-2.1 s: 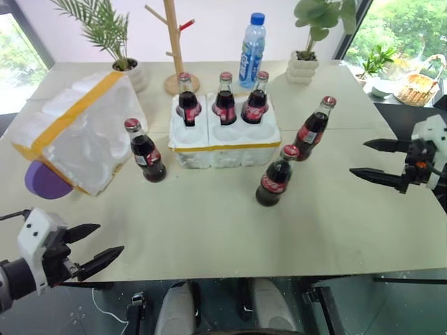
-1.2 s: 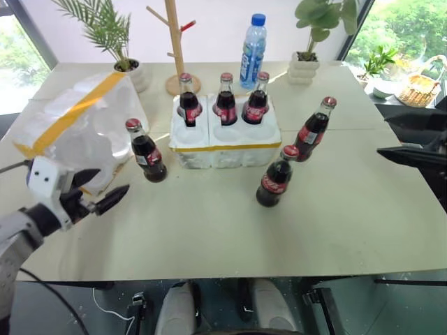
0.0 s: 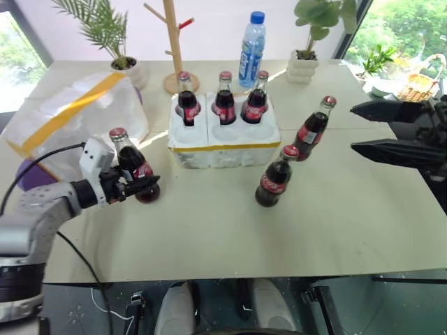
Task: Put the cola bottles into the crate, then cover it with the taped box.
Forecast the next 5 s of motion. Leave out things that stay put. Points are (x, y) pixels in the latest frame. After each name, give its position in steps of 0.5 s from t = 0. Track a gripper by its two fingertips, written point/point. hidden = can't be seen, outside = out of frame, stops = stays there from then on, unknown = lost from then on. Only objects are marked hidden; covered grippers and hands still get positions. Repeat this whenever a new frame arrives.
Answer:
glass cola bottle: (135, 167) (161, 103) (191, 114) (193, 124) (189, 124) stops
glass cola bottle: (277, 179) (277, 179) (277, 179) (277, 179) (277, 179) (280, 169) (279, 139) (241, 104) (228, 121) stops
left gripper: (160, 177)/(140, 163) (191, 122)/(171, 106) (212, 127)/(194, 113) (198, 131)/(181, 109) (184, 152)/(172, 121) (202, 193)/(192, 159) (206, 188)/(195, 156) (208, 181)/(196, 149) (208, 174)/(194, 142) (217, 169)/(204, 137) (225, 164)/(213, 132)
right gripper: (351, 146)/(350, 110) (343, 147)/(346, 113) (338, 147)/(346, 116) (329, 164)/(341, 136) (303, 191)/(319, 168) (272, 181)/(290, 161) (250, 146)/(271, 130) (216, 110)/(239, 96) (208, 127)/(230, 109) (248, 129)/(272, 113) (288, 130)/(314, 118)

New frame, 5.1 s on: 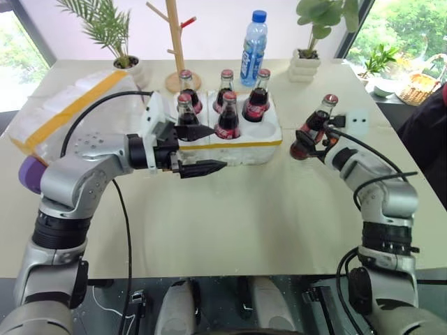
glass cola bottle: (313, 131) (299, 117) (277, 96) (272, 112) (267, 117) (263, 121) stops
white foam box with yellow tape: (84, 133) (84, 133) (84, 133) (84, 133) (84, 133) (84, 133) (85, 131) (87, 104) (137, 52) (218, 50) (231, 85)
left gripper: (227, 163)/(215, 131) (222, 162)/(209, 130) (216, 160)/(201, 128) (151, 173)/(137, 144) (72, 191)/(61, 166) (16, 201)/(5, 178) (47, 183)/(28, 161) (58, 156)/(42, 137) (93, 98)/(78, 81) (154, 68)/(142, 51) (163, 102)/(153, 76)
right gripper: (296, 131)/(322, 119) (279, 120)/(302, 109) (251, 105)/(276, 94) (267, 120)/(286, 101) (284, 122)/(297, 96) (298, 125)/(306, 93) (301, 129)/(311, 96) (306, 129)/(318, 98) (310, 129)/(323, 101) (312, 128)/(327, 102) (312, 134)/(328, 108)

